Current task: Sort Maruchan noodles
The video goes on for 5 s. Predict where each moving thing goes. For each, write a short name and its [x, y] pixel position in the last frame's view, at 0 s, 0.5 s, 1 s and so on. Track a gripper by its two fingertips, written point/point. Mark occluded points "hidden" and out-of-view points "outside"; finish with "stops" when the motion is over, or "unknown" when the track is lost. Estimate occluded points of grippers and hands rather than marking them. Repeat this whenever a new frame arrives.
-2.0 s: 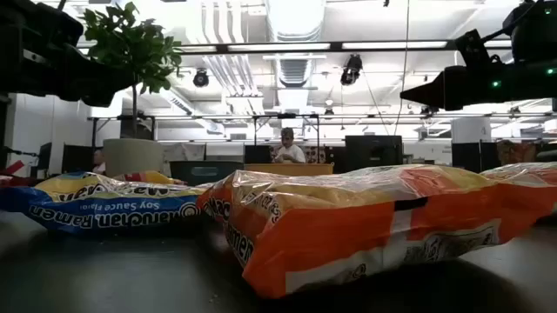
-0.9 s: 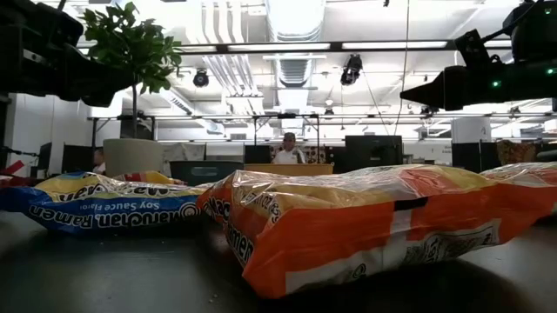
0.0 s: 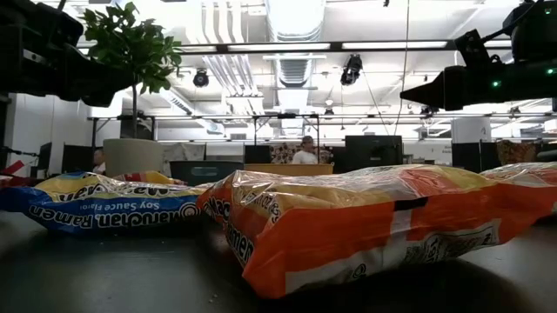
left gripper: [139, 78]/[136, 78] [139, 78]/[136, 78] [139, 78]/[136, 78] [139, 78]/[136, 78] [141, 66]/[137, 66] [111, 67]/[113, 61] [101, 63]/[107, 56] [119, 60]/[126, 52] [160, 63]/[171, 49] [177, 73]/[208, 57] [164, 103]/[174, 82]
right gripper: [400, 94]/[400, 96] [400, 94]/[400, 96] [400, 94]/[400, 96] [400, 94]/[400, 96] [400, 95]/[400, 98] [398, 85]/[399, 90] [377, 66]/[379, 75] [358, 84]/[361, 91] [340, 59]/[343, 66] stops

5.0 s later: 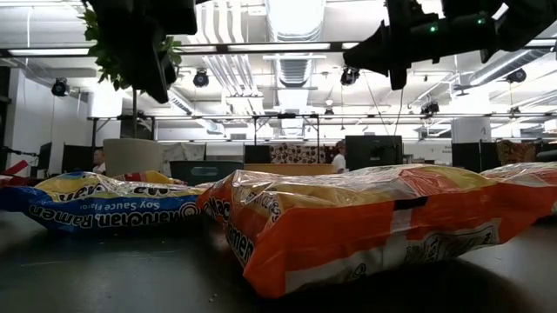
red and yellow ramen packet: [146, 183] [146, 183] [146, 183] [146, 183] [146, 183] [146, 183] [144, 181] [146, 177] [178, 138] [213, 108] [218, 138]
left gripper: [164, 103]/[174, 82] [156, 123]/[168, 119] [168, 146]/[176, 144] [176, 165]/[182, 161] [169, 176]/[179, 171] [165, 183]/[179, 179] [162, 185]/[175, 181] [175, 179]/[183, 175] [206, 120]/[212, 116] [224, 92]/[230, 89] [216, 136]/[225, 133]

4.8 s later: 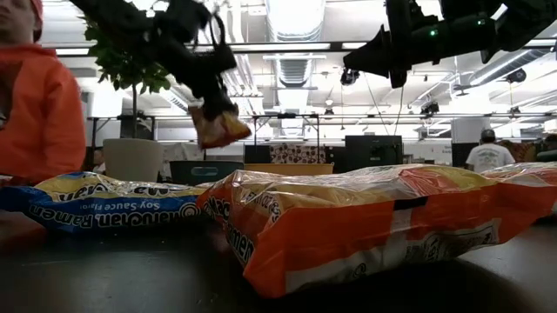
red and yellow ramen packet: [218, 127] [218, 154] [215, 157] [211, 169] hidden hidden hidden hidden hidden hidden hidden
left gripper: [218, 123]/[226, 120] [213, 156]/[222, 152] [208, 157]/[221, 154] [200, 155]/[219, 152] [226, 120]/[237, 117] [241, 101]/[246, 98] [233, 108]/[237, 104] [232, 125]/[237, 121] [241, 159]/[247, 155] [238, 174]/[247, 169] [233, 184]/[245, 177]
right gripper: [344, 59]/[346, 67] [344, 59]/[346, 67] [344, 60]/[346, 68] [344, 61]/[346, 69] [344, 62]/[346, 70] [335, 61]/[337, 69] [320, 56]/[322, 66] [307, 75]/[311, 85] [299, 131]/[306, 138] [296, 151]/[308, 157] [294, 161]/[312, 167]

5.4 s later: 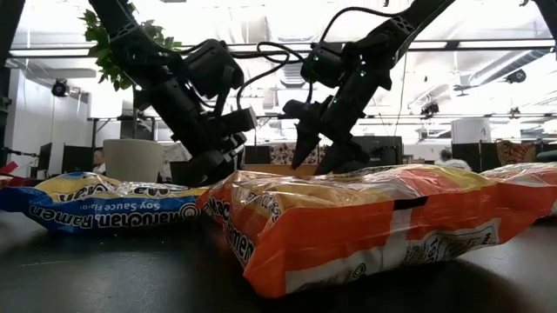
blue soy sauce ramen packet: hidden hidden hidden [265, 179] [267, 160] [269, 141] [316, 142] [363, 143] [400, 146] [398, 152] [396, 158]
left gripper: [228, 191]/[244, 184] [228, 190]/[243, 183] [227, 188]/[243, 181] [227, 187]/[242, 179] [223, 128]/[233, 122] [219, 69]/[224, 64] [222, 64]/[226, 59] [225, 60]/[229, 54] [227, 56]/[232, 50] stops
right gripper: [293, 169]/[314, 176] [284, 169]/[301, 176] [274, 169]/[288, 176] [265, 169]/[275, 176] [269, 148]/[278, 152] [272, 127]/[280, 129] [316, 128]/[322, 130] [360, 129]/[365, 131] [395, 132]/[398, 133] [394, 143]/[397, 144] [393, 153]/[397, 154]

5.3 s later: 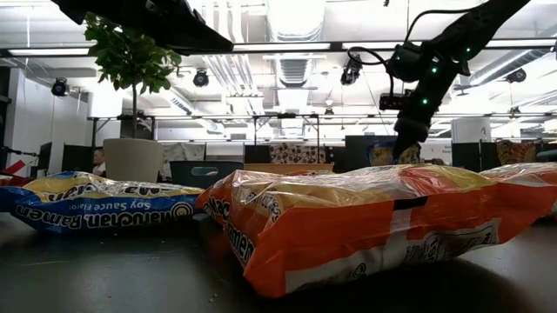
left gripper: [229, 51]/[233, 46] [229, 51]/[233, 46] [229, 51]/[233, 45] [229, 51]/[233, 45] [232, 43]/[236, 36] [237, 53]/[241, 45] [247, 73]/[251, 66] [248, 75]/[252, 68] [249, 76]/[253, 69] [250, 81]/[254, 73] [250, 83]/[254, 73]
right gripper: [393, 159]/[396, 160] [392, 160]/[395, 161] [394, 160]/[399, 161] [394, 157]/[399, 161] [389, 152]/[394, 154] [393, 142]/[400, 143] [409, 155]/[414, 156] [402, 147]/[407, 149] [357, 118]/[362, 122] [334, 128]/[340, 132] [317, 143]/[323, 146]

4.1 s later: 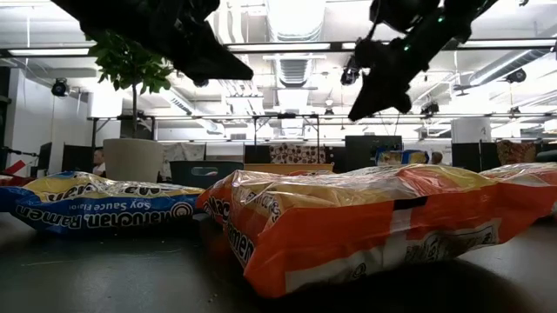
left gripper: [250, 80]/[253, 72] [250, 81]/[254, 73] [250, 83]/[254, 74] [257, 82]/[261, 73] [276, 98]/[281, 89] [290, 132]/[296, 126] [285, 157]/[293, 150] [280, 181]/[290, 174] [276, 187]/[286, 180] [276, 187]/[286, 180] [276, 174]/[285, 168]
right gripper: [348, 116]/[353, 122] [331, 131]/[336, 135] [314, 146]/[319, 149] [312, 142]/[317, 145] [325, 154]/[333, 159] [334, 170]/[356, 178] [332, 170]/[380, 178] [330, 170]/[404, 178] [314, 164]/[387, 178] [302, 172]/[343, 181] [303, 168]/[317, 173]

